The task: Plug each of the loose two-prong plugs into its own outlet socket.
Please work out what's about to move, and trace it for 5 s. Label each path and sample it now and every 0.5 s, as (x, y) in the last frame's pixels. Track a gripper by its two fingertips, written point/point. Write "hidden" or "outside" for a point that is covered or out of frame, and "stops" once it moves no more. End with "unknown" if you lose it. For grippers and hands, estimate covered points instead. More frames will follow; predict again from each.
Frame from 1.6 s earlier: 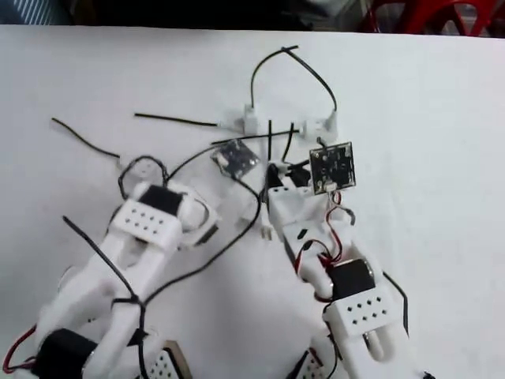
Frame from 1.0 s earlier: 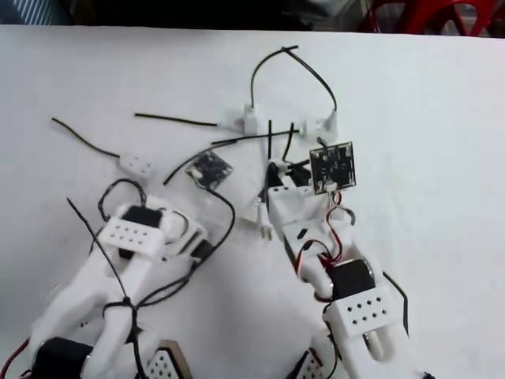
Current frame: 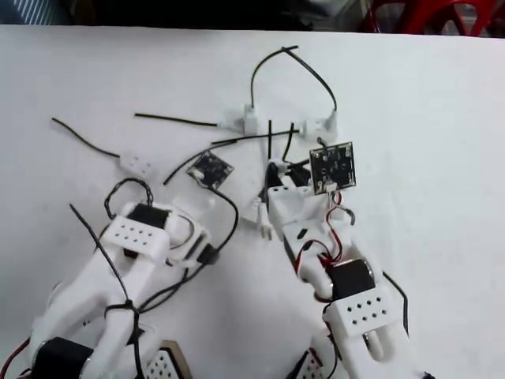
white outlet socket with wire: hidden hidden (168, 218) (157, 211) (151, 205) (156, 203) (174, 216) (200, 224) stops
white outlet socket with wire: (154, 201) hidden hidden hidden (139, 190) (138, 190) hidden hidden hidden (138, 190) (138, 190)
white two-prong plug with wire: (280, 167) (280, 167) (280, 167) (280, 167) (280, 167) (280, 167) (280, 167) (280, 167) (274, 174) (252, 199) hidden
left gripper: (214, 262)/(195, 248) (201, 251)/(181, 236) (189, 240)/(166, 224) (170, 229)/(149, 212) (161, 221)/(142, 204) (168, 218)/(148, 201) (184, 228)/(165, 212) (211, 233)/(188, 211) (204, 218)/(170, 196) (161, 211)/(123, 197) (154, 225)/(117, 216)
right gripper: (271, 164)/(289, 167) (271, 164)/(289, 167) (271, 164)/(289, 167) (271, 164)/(289, 167) (271, 164)/(289, 167) (271, 164)/(289, 167) (271, 164)/(289, 167) (271, 164)/(288, 167) (265, 171)/(282, 172) (236, 199)/(251, 196) (206, 212)/(220, 205)

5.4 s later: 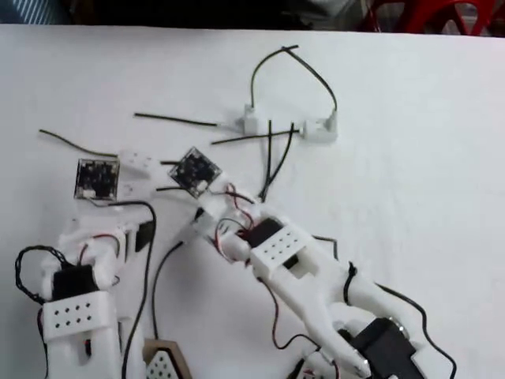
white outlet socket with wire: (200, 224) (200, 224) (200, 224) (208, 219) (273, 157) (340, 119) (357, 129) (347, 151) (343, 159) stops
white two-prong plug with wire: hidden hidden hidden hidden (327, 122) hidden hidden (357, 158) stops
right gripper: (198, 211)/(211, 203) (198, 209)/(211, 201) (199, 212)/(212, 204) (211, 210)/(223, 201) (284, 150)/(299, 149) (353, 121)/(368, 128) (339, 152)/(358, 154) (278, 200)/(304, 189) (250, 224)/(279, 208) (258, 224)/(283, 210) (261, 223)/(284, 211)

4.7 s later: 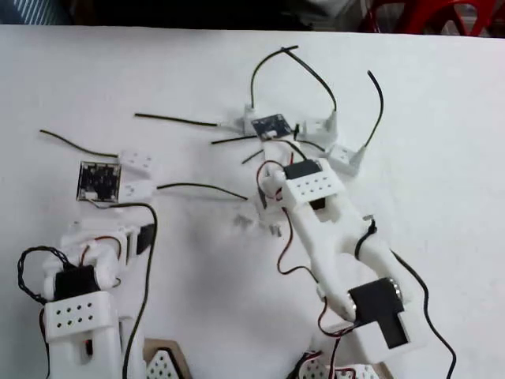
white two-prong plug with wire: (270, 218) (268, 218) (266, 219) (274, 221) (284, 223) (294, 226) (298, 226) (297, 227) (294, 233) (295, 236) (296, 239)
right gripper: (266, 221)/(288, 209) (258, 224)/(281, 211) (249, 227)/(274, 214) (258, 228)/(282, 216) (272, 229)/(293, 218) (285, 231)/(305, 220) (290, 230)/(309, 221) (290, 231)/(309, 223) (285, 236)/(304, 228) (286, 238)/(304, 231) (288, 241)/(304, 234)

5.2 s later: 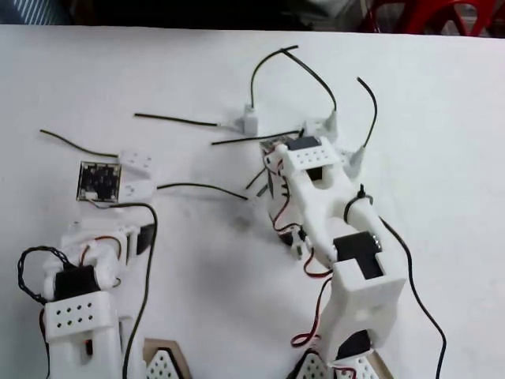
white outlet socket with wire: (138, 190) (138, 190) (138, 190) (138, 190) (138, 190) (138, 190) (138, 190) (138, 190) (138, 190) (138, 190) (152, 197)
white two-prong plug with wire: (297, 241) (273, 232) (238, 221) (223, 214) (222, 218) (229, 218) (228, 217) (240, 201) (248, 192) (248, 191) (263, 180)
left gripper: (155, 229)/(118, 222) (155, 227)/(118, 221) (163, 218)/(127, 210) (188, 201)/(150, 189) (216, 192)/(176, 175) (227, 201)/(191, 183) (217, 202)/(182, 184) (175, 211)/(145, 189) (149, 213)/(123, 188) (147, 208)/(126, 183) (159, 214)/(143, 191)
right gripper: (288, 242)/(304, 235) (266, 236)/(281, 228) (231, 226)/(246, 218) (215, 217)/(231, 211) (213, 221)/(231, 216) (218, 220)/(235, 215) (220, 216)/(238, 211) (232, 200)/(250, 197) (239, 189)/(257, 188) (240, 189)/(258, 187) (253, 177)/(271, 176)

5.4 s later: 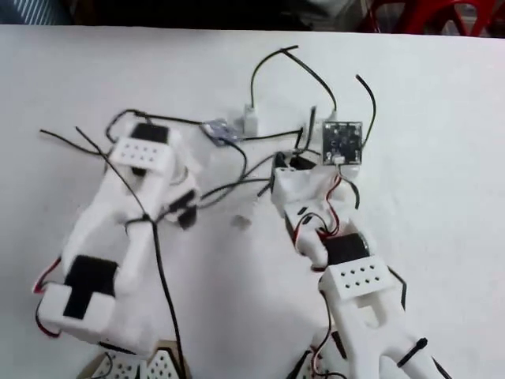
white outlet socket with wire: (179, 210) hidden hidden hidden (169, 212) (169, 212) hidden hidden hidden hidden hidden
white two-prong plug with wire: (289, 159) (290, 159) (292, 158) (288, 160) (276, 166) (215, 204) (170, 209) (161, 212) (161, 209) stops
left gripper: (188, 227)/(170, 205) (191, 237)/(168, 212) (193, 247)/(166, 220) (182, 236)/(151, 208) (151, 193)/(117, 167) (110, 189)/(73, 176) (130, 232)/(93, 230) (122, 232)/(85, 233) stops
right gripper: (279, 154)/(297, 156) (280, 153)/(298, 156) (282, 152)/(300, 155) (279, 154)/(296, 157) (267, 162)/(284, 163) (204, 201)/(223, 197) (159, 210)/(174, 201) (152, 214)/(167, 205) (152, 212)/(167, 202) stops

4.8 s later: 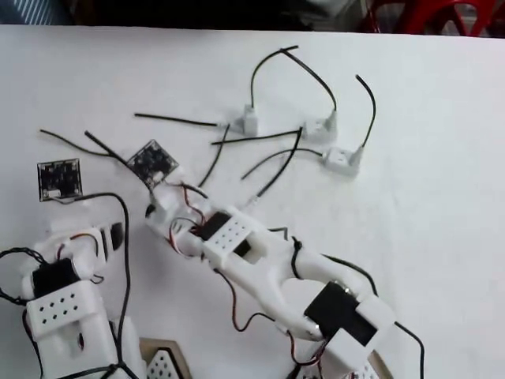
white two-prong plug with wire: (157, 206) (159, 212) (162, 212) (168, 220) (169, 223) (166, 214) (165, 211) (168, 209) (183, 206) stops
right gripper: (149, 209)/(164, 200) (150, 216)/(164, 205) (153, 221)/(166, 208) (158, 227)/(171, 213) (158, 228)/(172, 214) (160, 224)/(172, 210) (160, 221)/(172, 207) (163, 220)/(175, 206) (178, 217)/(191, 203) stops

